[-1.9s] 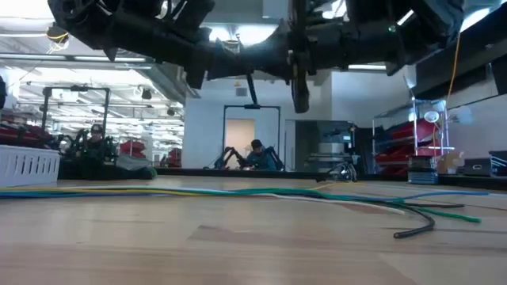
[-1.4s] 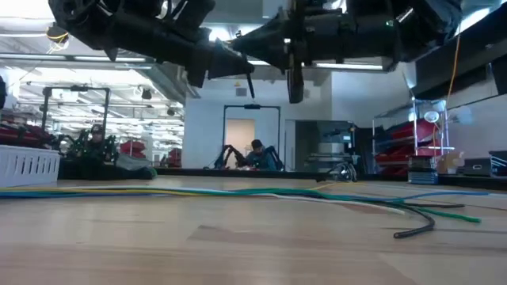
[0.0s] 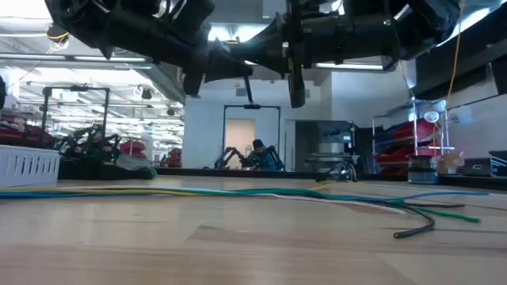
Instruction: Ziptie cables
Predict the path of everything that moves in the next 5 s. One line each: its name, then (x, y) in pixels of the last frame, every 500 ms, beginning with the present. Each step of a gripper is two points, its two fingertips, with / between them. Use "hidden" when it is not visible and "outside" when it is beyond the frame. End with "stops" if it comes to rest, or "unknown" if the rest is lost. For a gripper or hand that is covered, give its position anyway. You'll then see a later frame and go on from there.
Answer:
black zip tie: (246, 76) (244, 69) (241, 62) (241, 71) (241, 80) (242, 87) (244, 83) (245, 85) (246, 87) stops
left gripper: (252, 69)/(251, 74) (249, 63)/(248, 68) (246, 58)/(245, 63) (246, 67)/(245, 72) (246, 76)/(245, 81) (246, 83)/(245, 89) (249, 81)/(248, 87) (252, 78)/(250, 84) stops
right gripper: (228, 49)/(229, 54) (229, 45)/(232, 50) (230, 40)/(234, 46) (231, 48)/(235, 53) (233, 55)/(235, 60) (232, 60)/(234, 65) (247, 34)/(251, 48) (264, 41)/(269, 59) (262, 45)/(262, 63) (251, 25)/(247, 47) (248, 36)/(246, 49)

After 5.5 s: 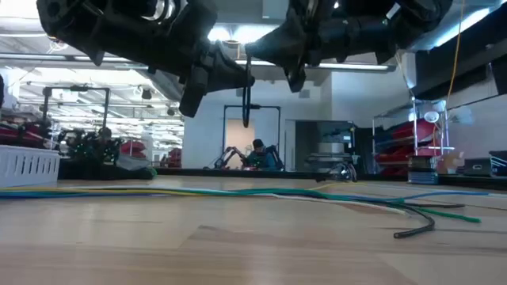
black zip tie: (247, 89) (246, 106) (246, 117) (248, 117) (247, 117) (246, 110) (247, 99) (247, 105) (244, 101) (231, 93) (158, 79)
left gripper: (254, 78)/(253, 85) (256, 90)/(254, 96) (257, 97)/(255, 103) (257, 96)/(255, 102) (257, 95)/(255, 101) (258, 95)/(255, 101) (259, 102)/(256, 108) (259, 106)/(255, 112) (256, 97)/(252, 103) (243, 85)/(241, 91) (176, 71)/(173, 77)
right gripper: (245, 47)/(246, 51) (253, 48)/(254, 53) (257, 59)/(259, 67) (248, 68)/(251, 81) (240, 71)/(243, 83) (242, 73)/(243, 78) (245, 51)/(248, 55) (258, 25)/(261, 29) (272, 38)/(273, 47) (278, 59)/(278, 75) (232, 70)/(236, 85)

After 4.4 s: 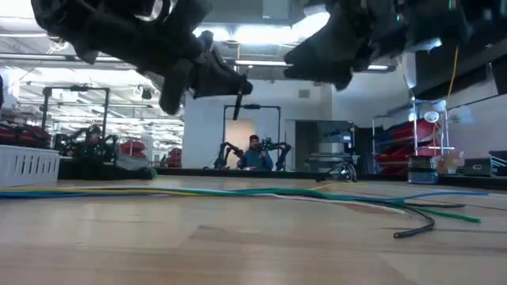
black zip tie: (241, 95) (167, 81) (129, 66) (102, 56) (95, 59) (97, 59) (97, 59) (97, 59) (98, 59) (99, 61) (101, 63)
bundle of multicolored cables: (230, 198) (230, 198) (230, 198) (230, 198) (230, 198) (230, 198) (230, 198) (231, 197) (231, 197) (236, 197) (240, 198)
left gripper: (252, 86)/(250, 93) (185, 73)/(182, 79) (151, 61)/(147, 66) (126, 54)/(123, 59) (118, 55)/(115, 61) stops
right gripper: (284, 58)/(284, 74) (238, 68)/(242, 84) (154, 82)/(169, 98) (77, 105)/(102, 118) (42, 135)/(65, 145) (37, 140)/(51, 148) (56, 169)/(67, 177) (98, 181)/(109, 187) (139, 192)/(151, 197) (163, 193)/(173, 197) (184, 192)/(192, 197)

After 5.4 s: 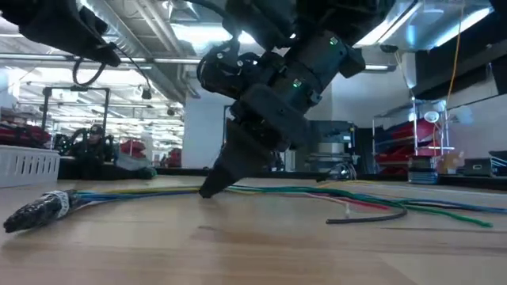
black zip tie: (101, 64) (106, 64) (105, 64) (105, 64) (105, 64) (105, 64) (105, 64) (105, 64) (105, 64) (124, 69) (144, 73)
bundle of multicolored cables: (244, 198) (241, 197) (240, 196) (240, 196) (238, 196) (235, 195) (235, 195) (235, 195) (251, 193) (284, 170) (284, 166)
left gripper: (120, 60)/(117, 66) (124, 61)/(121, 66) (123, 61)/(120, 66) (123, 61)/(120, 66) (123, 61)/(120, 66) (123, 61)/(120, 66) (123, 61)/(120, 66) (123, 61)/(120, 66) (123, 61)/(120, 66) (144, 63)/(141, 69) (162, 65)/(159, 71)
right gripper: (199, 192)/(206, 196) (193, 186)/(199, 191) (192, 184)/(199, 189) (192, 183)/(198, 189) (183, 175)/(189, 180) (144, 123)/(151, 129) (86, 134)/(95, 142) (14, 192)/(26, 202) (111, 197)/(119, 203) (180, 109)/(186, 115) (181, 87)/(187, 93)

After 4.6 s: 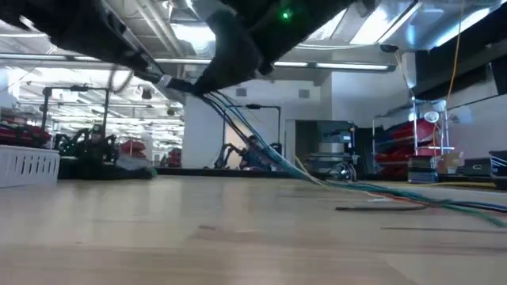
black zip tie: (129, 70) (147, 74) (165, 78) (176, 85) (178, 90) hidden hidden hidden (182, 79) (185, 83) (187, 88)
bundle of multicolored cables: (292, 165) (282, 166) (272, 167) (267, 170) (266, 171) (268, 172) (274, 169) (282, 162) (279, 158) (259, 153) (233, 145)
left gripper: (149, 64)/(146, 70) (165, 65)/(162, 71) (182, 66)/(179, 72) (192, 69)/(189, 75) (193, 71)/(190, 77) (193, 72)/(189, 78) (195, 71)/(191, 78) (195, 70)/(191, 76) (196, 70)/(192, 76) (198, 73)/(194, 80) (200, 77)/(196, 83)
right gripper: (190, 88)/(196, 94) (179, 87)/(185, 93) (168, 85)/(173, 92) (176, 79)/(182, 85) (167, 79)/(173, 85) (149, 89)/(155, 97) (137, 87)/(144, 95) (124, 75)/(132, 82) (101, 64)/(109, 73) (90, 65)/(99, 73) (75, 63)/(85, 73)

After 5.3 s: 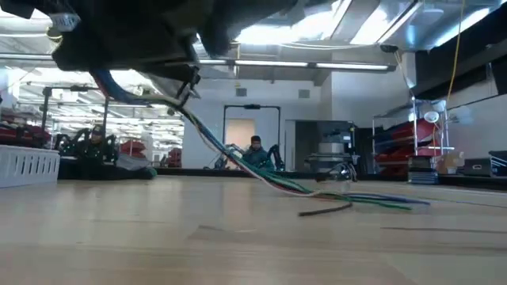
black zip tie: (185, 90) (181, 87) (180, 87) (178, 86) (178, 85) (179, 85) (175, 99) (154, 147) (158, 130) stops
bundle of multicolored cables: (217, 139) (230, 162) (212, 159) (203, 158) (207, 162) (213, 168) (216, 176) (208, 190) stops
left gripper: (200, 77)/(196, 83) (197, 76)/(193, 82) (196, 75)/(193, 80) (194, 73)/(191, 79) (193, 77)/(190, 84) (194, 85)/(190, 92) (190, 103)/(186, 110) (170, 146)/(165, 153) (173, 128)/(168, 135) stops
right gripper: (53, 55)/(63, 67) (176, 0)/(192, 2) (219, 51)/(228, 56) (207, 58)/(209, 75) (184, 54)/(185, 74) (179, 62)/(181, 74) (180, 64)/(184, 70) (206, 60)/(209, 67) (197, 102)/(202, 117) (164, 94)/(167, 109) (162, 100)/(165, 108)

